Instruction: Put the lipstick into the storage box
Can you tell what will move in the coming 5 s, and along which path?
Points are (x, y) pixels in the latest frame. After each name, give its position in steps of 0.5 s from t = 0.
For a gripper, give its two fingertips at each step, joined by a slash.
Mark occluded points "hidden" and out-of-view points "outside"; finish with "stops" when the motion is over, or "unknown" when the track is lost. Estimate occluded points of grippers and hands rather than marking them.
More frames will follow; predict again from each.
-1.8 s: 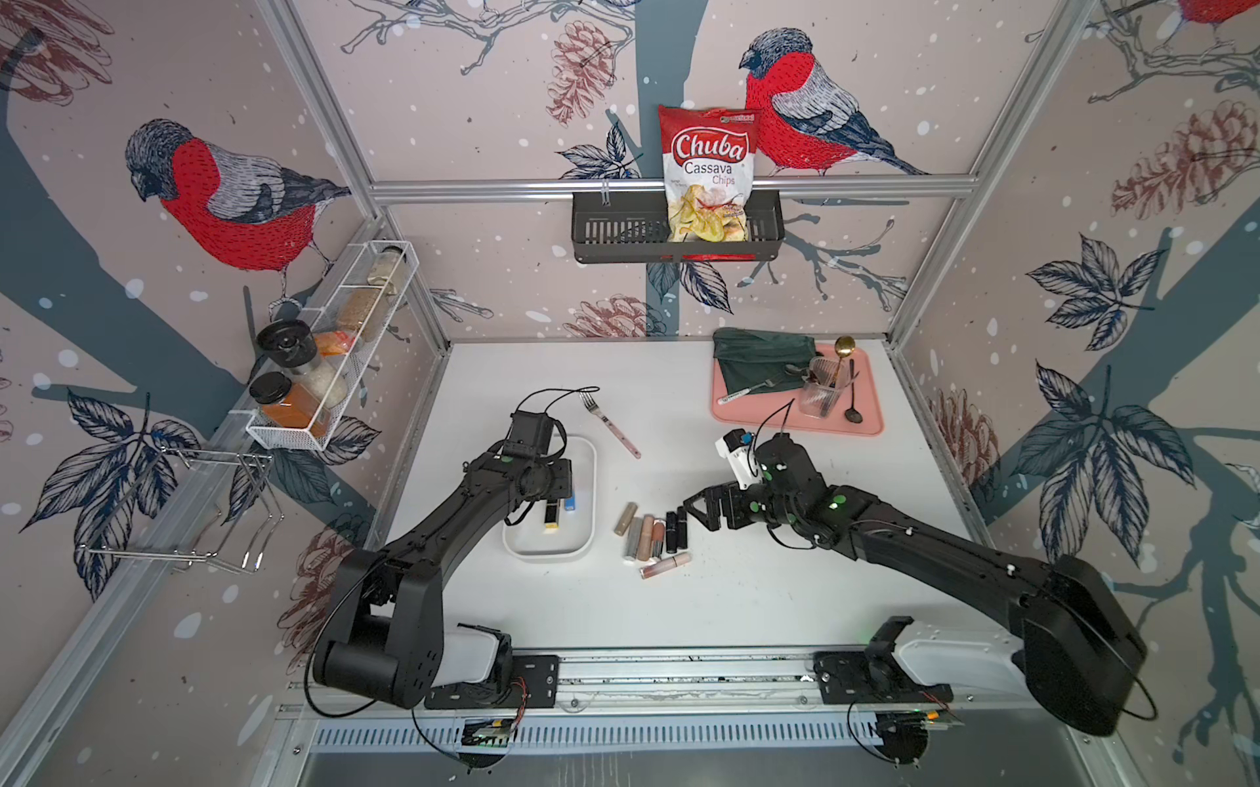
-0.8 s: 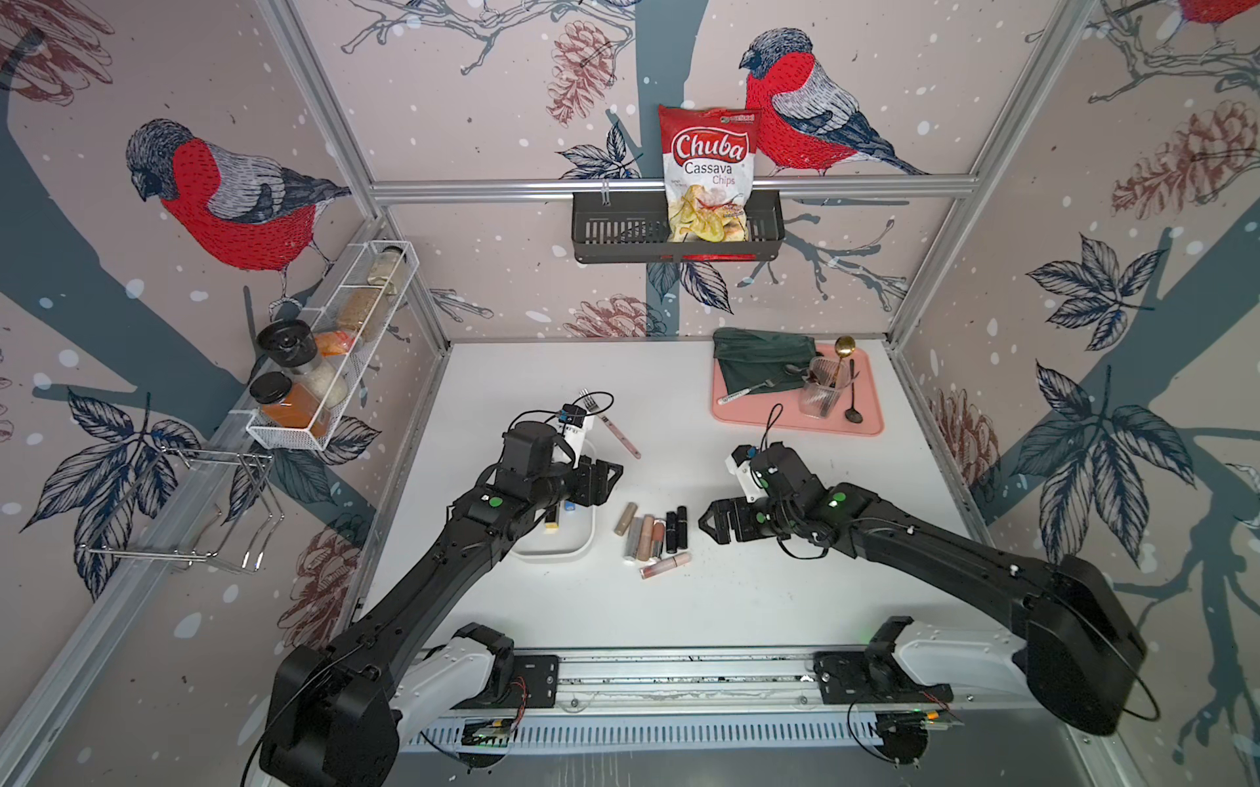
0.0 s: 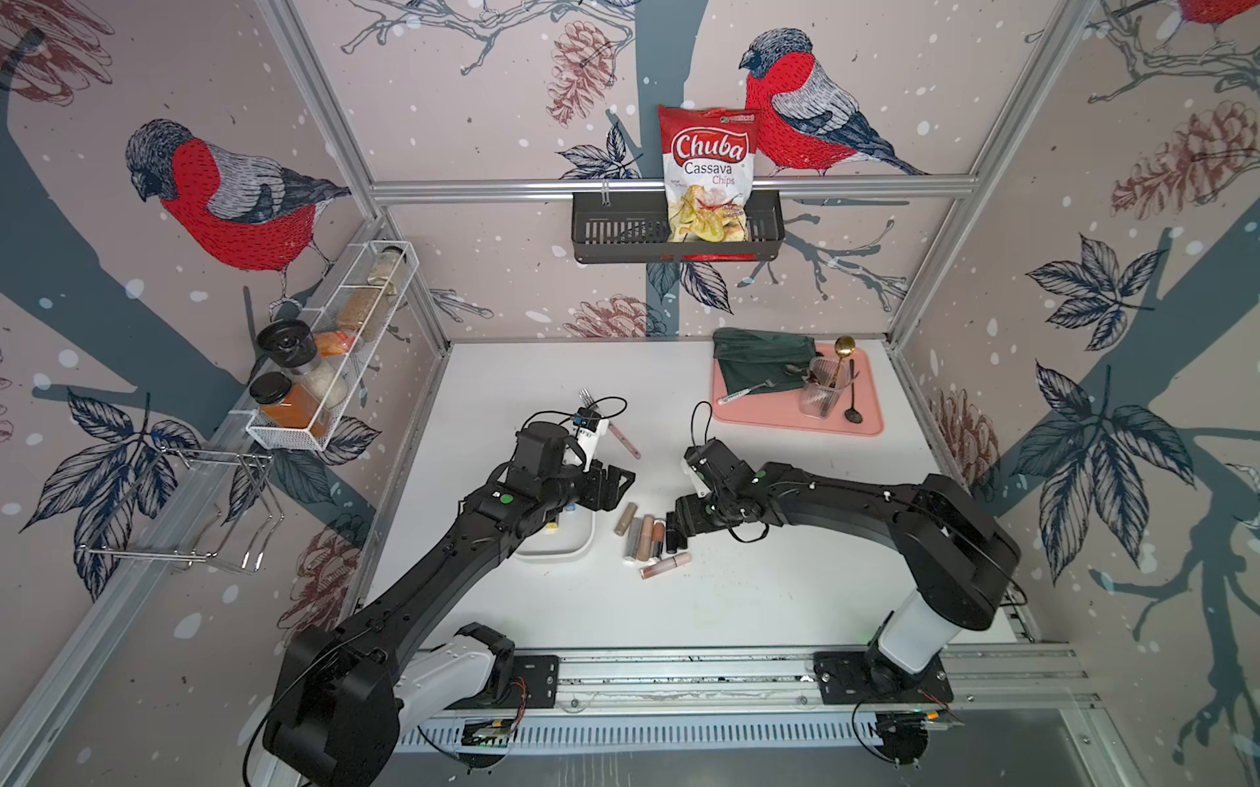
black lipstick: (681, 527) (684, 524) (688, 522) (689, 523) (689, 523) (700, 506) (689, 477) (667, 470) (659, 472) (648, 470) (619, 465)
robot's left gripper: (602, 466)/(633, 477) (602, 464)/(634, 475) (602, 463)/(634, 475) (602, 464)/(635, 476) (603, 464)/(636, 476) (604, 465)/(636, 477) (624, 442)/(648, 444) (647, 440)/(664, 439) (648, 443)/(664, 442) (658, 446)/(667, 445) (664, 447)/(669, 446)
robot's right gripper: (674, 523)/(700, 517) (679, 524)/(702, 519) (684, 525)/(706, 520) (689, 525)/(708, 519) (696, 524)/(708, 519) (703, 517)/(714, 515) (682, 474)/(688, 472) (657, 478)/(662, 475) (652, 477)/(657, 473) (654, 472)/(658, 469) (653, 470)/(664, 463)

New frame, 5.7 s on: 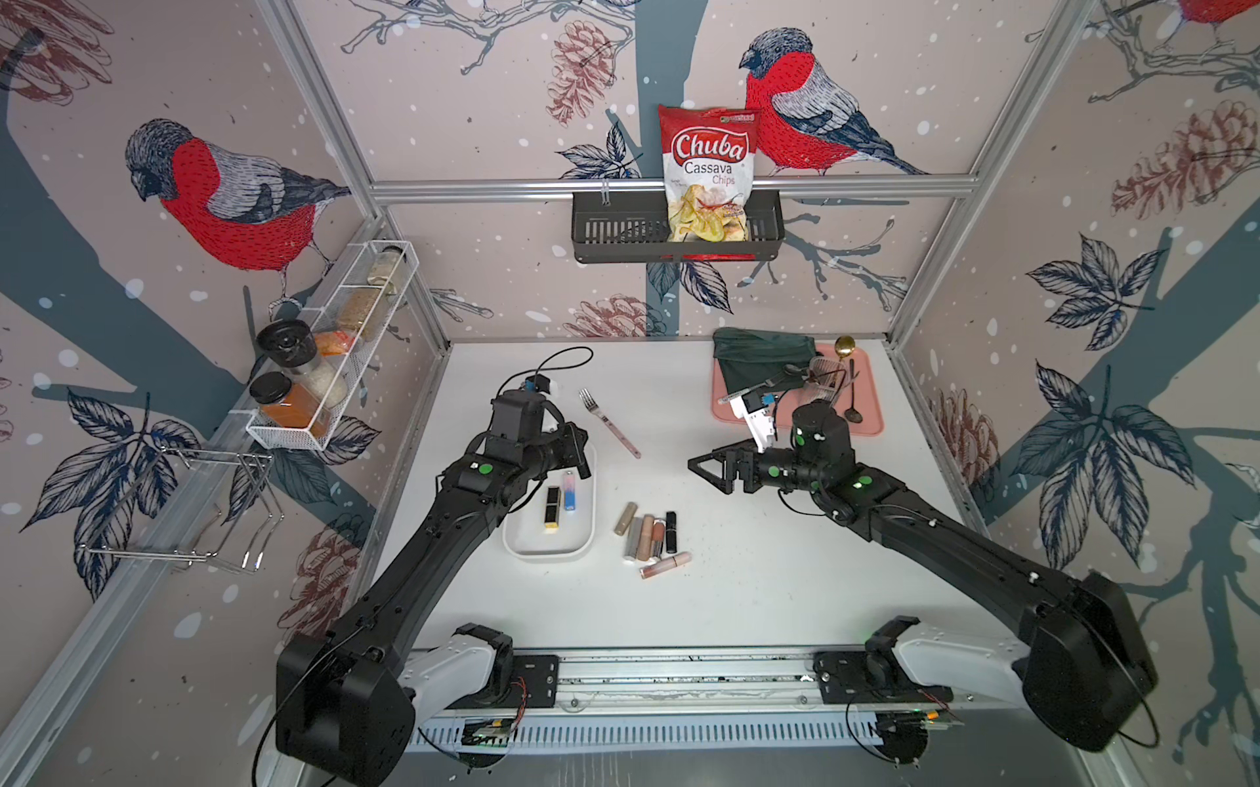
black lipstick: (579, 458) (544, 497) (538, 510) stops
black lipstick with silver band: (671, 531) (671, 531) (671, 531) (671, 531) (671, 531) (671, 531) (672, 532) (676, 535) (690, 533) (701, 533) hidden
robot's left gripper: (576, 437)/(585, 436) (536, 476)/(546, 476) (535, 488)/(545, 488) (534, 489)/(548, 489) (534, 479)/(557, 478) (586, 460)/(606, 463) (594, 470)/(613, 473) stops
robot's right gripper: (690, 464)/(713, 454) (692, 476)/(717, 467) (695, 481)/(720, 472) (692, 483)/(718, 474) (686, 483)/(719, 476) (675, 515)/(709, 505) (668, 528)/(696, 517) (667, 535)/(693, 524) (679, 531)/(702, 522) (689, 534)/(711, 526) (702, 542)/(722, 534)

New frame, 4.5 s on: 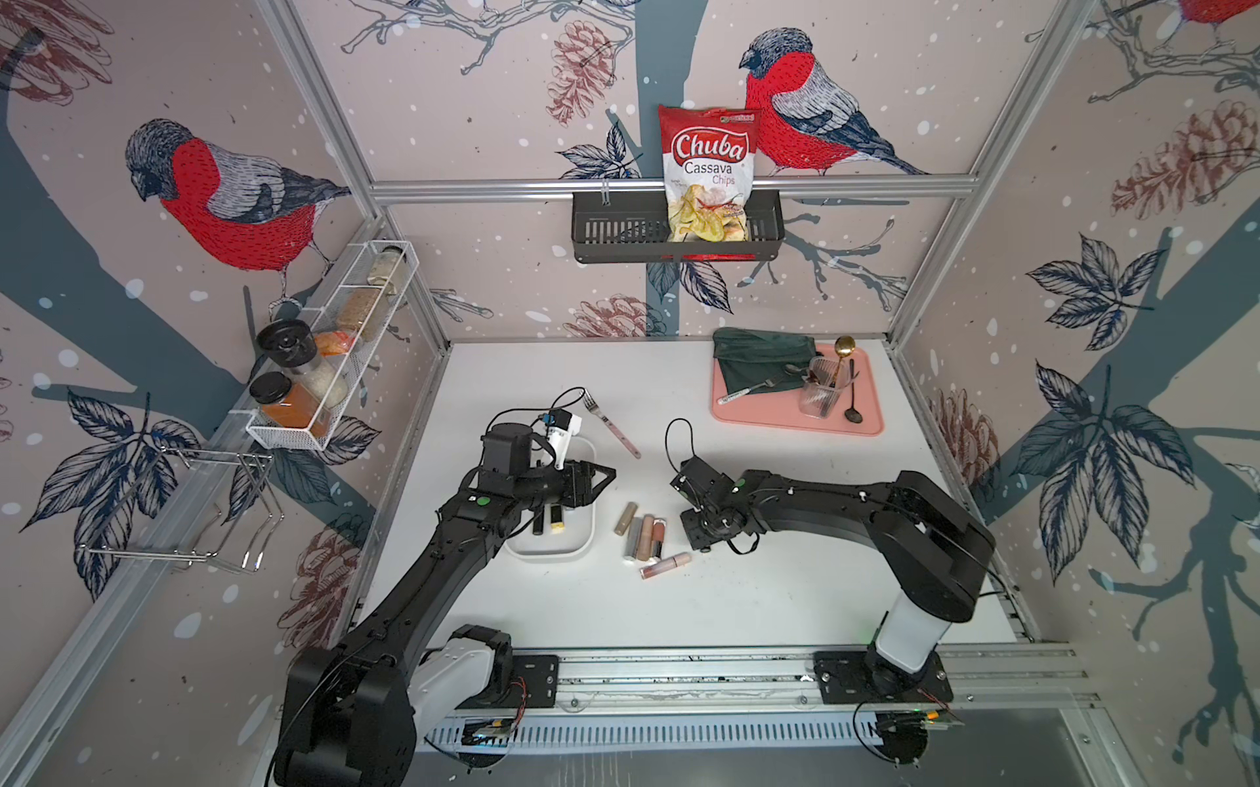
black lipstick with silver band: (701, 533) hidden hidden (699, 482) (678, 471) (669, 473) (661, 474) (657, 471) (646, 469) (587, 478) (577, 493)
robot's left gripper: (594, 470)/(614, 473) (594, 470)/(614, 473) (594, 470)/(614, 473) (602, 464)/(619, 465) (640, 447)/(652, 448) (657, 447)/(671, 450) (662, 449)/(672, 450) (668, 452)/(673, 453) (643, 438)/(650, 438) (559, 461)/(570, 460) (575, 481)/(584, 480)
robot's right gripper: (688, 534)/(710, 526) (701, 541)/(722, 533) (709, 540)/(721, 536) (695, 497)/(705, 495) (665, 475)/(669, 473) (659, 479)/(662, 476) (659, 479)/(662, 476) (659, 477)/(665, 472) (680, 463)/(696, 451) (691, 476)/(716, 467) (679, 491)/(707, 480)

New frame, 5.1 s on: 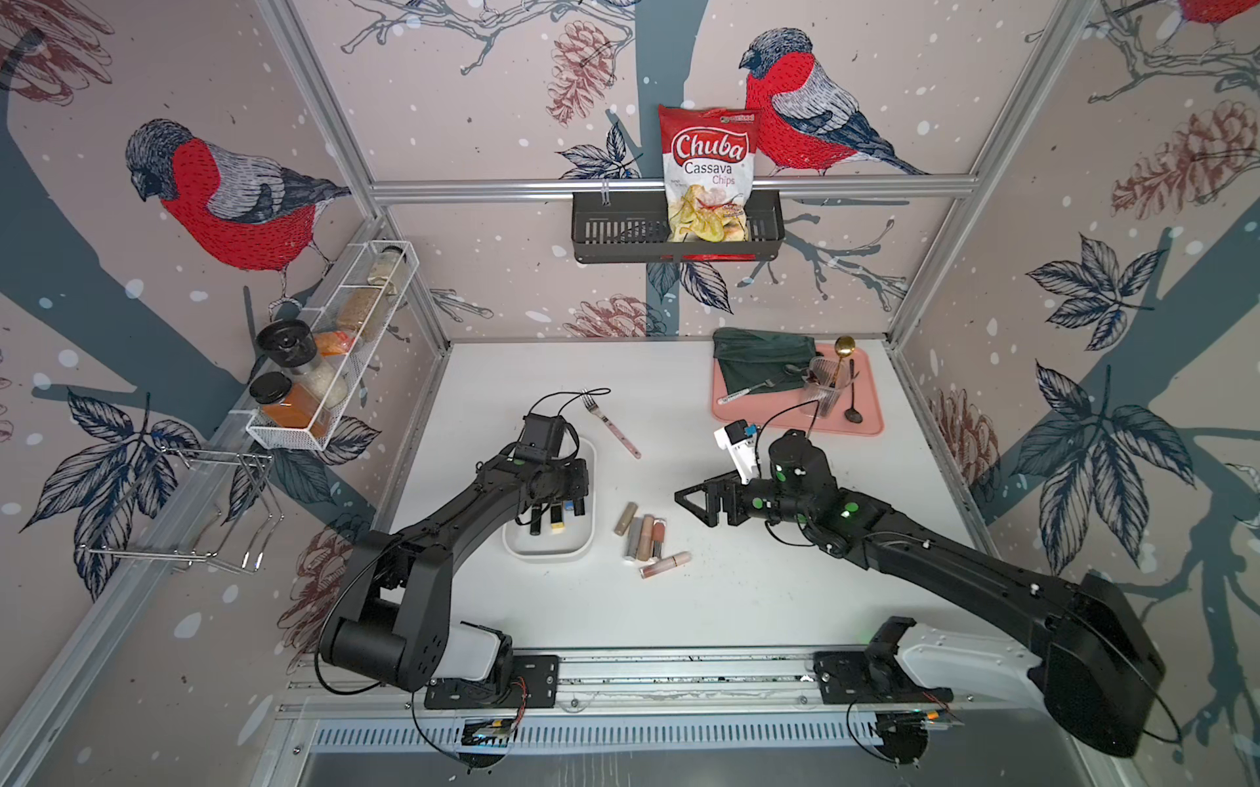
pale pink lip gloss tube: (665, 565) (665, 565) (665, 565) (665, 565) (665, 565) (665, 565) (665, 565) (666, 567) (673, 541) (689, 471) (684, 464)
robot's left gripper: (577, 483)/(586, 482) (577, 485)/(589, 484) (575, 478)/(593, 476) (564, 455)/(590, 455) (561, 473)/(586, 474) (562, 471)/(586, 471) (561, 471)/(586, 472) (561, 472)/(585, 472) (559, 469)/(584, 469) (588, 448)/(602, 449) (631, 442)/(642, 455)
robot's right gripper: (676, 496)/(705, 485) (675, 503)/(706, 487) (679, 539)/(701, 493) (689, 587)/(694, 530) (690, 590)/(690, 536) (684, 579)/(683, 537) (676, 581)/(675, 557) (675, 581)/(674, 568) (676, 555)/(677, 542) (695, 479)/(698, 471) (685, 479)/(684, 472)

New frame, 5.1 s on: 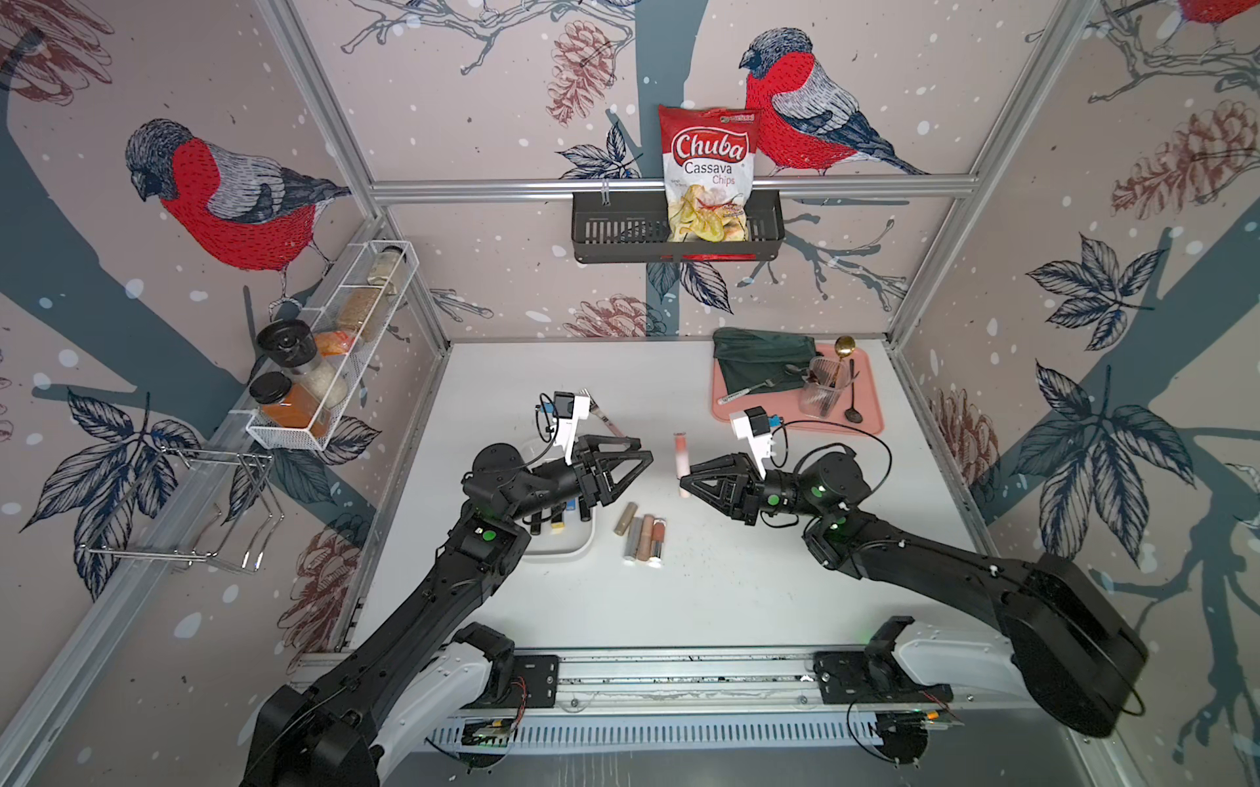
pale pink lip gloss tube: (683, 462) (677, 464) (671, 465) (667, 466) hidden hidden (545, 510) stops
robot's left gripper: (639, 442)/(650, 455) (663, 442)/(678, 458) (673, 451)/(679, 457) (667, 453)/(672, 457) (588, 441)/(597, 441) (555, 477)/(564, 476) (537, 492)/(546, 491) (538, 497)/(548, 496) (533, 488)/(556, 485) (551, 461)/(577, 460) (558, 460)/(583, 460)
robot's right gripper: (682, 480)/(680, 474) (673, 482)/(671, 475) (670, 485)/(668, 478) (690, 482)/(687, 448) (718, 432)/(732, 433) (677, 473)/(703, 465) (673, 483)/(704, 473) (672, 488)/(707, 481) (658, 524)/(691, 515) (650, 539)/(676, 530) (655, 543)/(679, 534)

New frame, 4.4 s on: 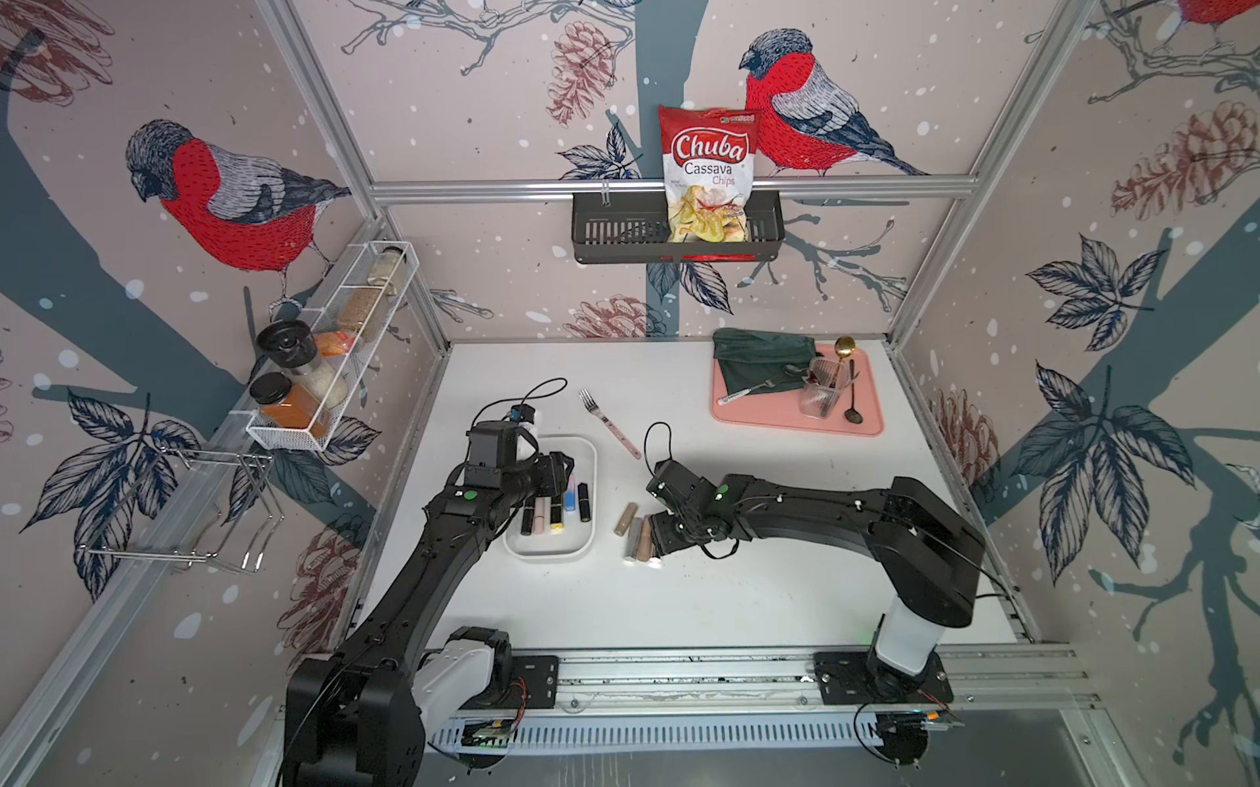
coral lipstick with silver cap: (658, 539) hidden hidden hidden (699, 494) (684, 477) (669, 469) (663, 473) (659, 472) (616, 453) hidden
robot's left gripper: (546, 464)/(572, 462) (558, 460)/(583, 459) (559, 461)/(584, 460) (559, 461)/(584, 460) (570, 461)/(594, 460) (620, 462)/(641, 463) (650, 455)/(667, 458) (660, 458)/(672, 461) (667, 462)/(672, 463) (613, 438)/(623, 437) (541, 475)/(553, 474)
robot's right gripper: (652, 538)/(679, 529) (654, 542)/(679, 533) (662, 547)/(686, 538) (671, 550)/(688, 543) (686, 533)/(699, 529) (679, 484)/(686, 482) (658, 491)/(663, 488) (658, 490)/(662, 486) (659, 487)/(668, 481) (684, 475)/(703, 466) (676, 492)/(700, 483)

